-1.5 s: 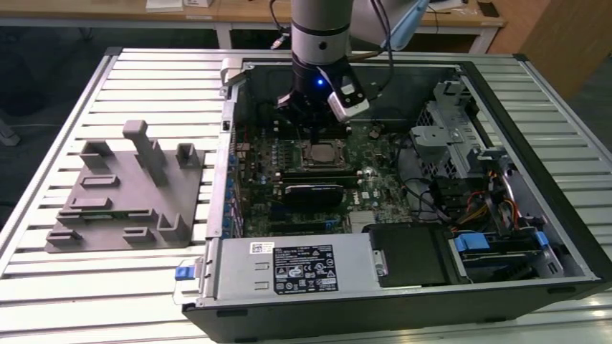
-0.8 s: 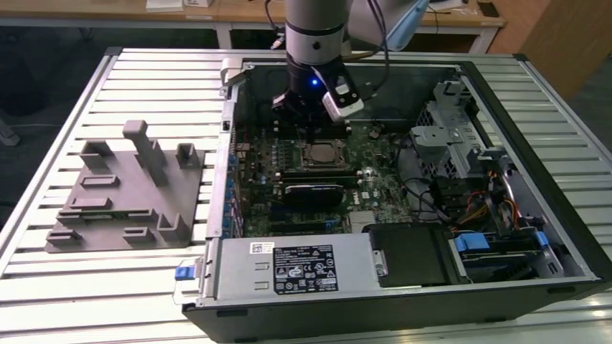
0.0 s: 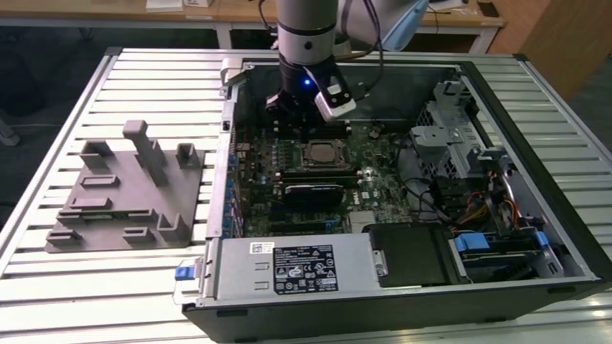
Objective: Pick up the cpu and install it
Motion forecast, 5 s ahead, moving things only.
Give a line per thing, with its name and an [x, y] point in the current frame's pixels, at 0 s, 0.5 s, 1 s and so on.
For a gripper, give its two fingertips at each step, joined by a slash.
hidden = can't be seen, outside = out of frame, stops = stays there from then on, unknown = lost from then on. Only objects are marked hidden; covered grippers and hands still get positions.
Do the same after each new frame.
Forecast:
gripper: [306, 146]/[306, 146] [302, 146]/[302, 146] [299, 146]/[298, 146] [296, 145]/[296, 145] [296, 145]/[296, 145] [295, 145]/[294, 145] [293, 140]/[293, 140] [292, 137]/[292, 137] [290, 133]/[290, 133] stops

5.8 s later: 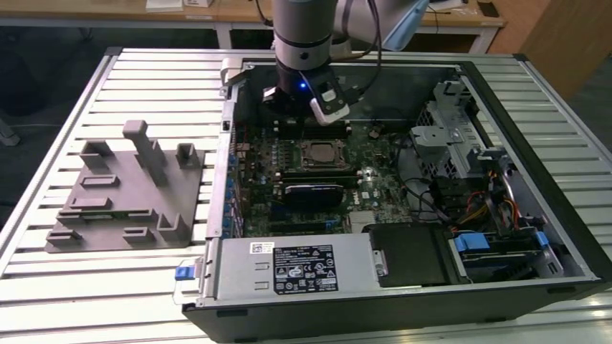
gripper: [301, 131]/[301, 131] [308, 131]/[307, 131] [314, 131]/[314, 131] [319, 131]/[319, 131] [320, 131]/[320, 131] [321, 132]/[321, 132] [323, 132]/[323, 132] stops

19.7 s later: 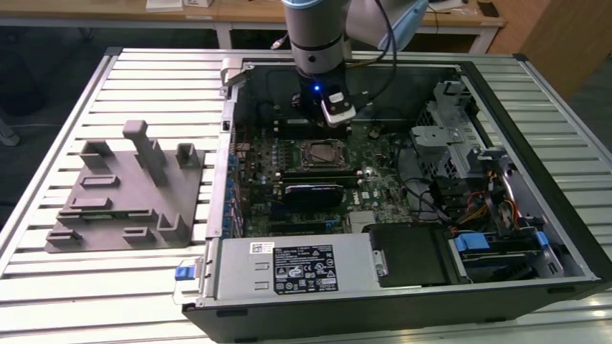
gripper: [330, 138]/[329, 137] [330, 136]/[330, 136] [330, 135]/[330, 135] [330, 136]/[330, 136] [330, 138]/[330, 138] [331, 140]/[330, 140] [331, 141]/[330, 141] [331, 143]/[331, 143] [330, 145]/[330, 145] [328, 147]/[328, 147] [326, 150]/[326, 150]

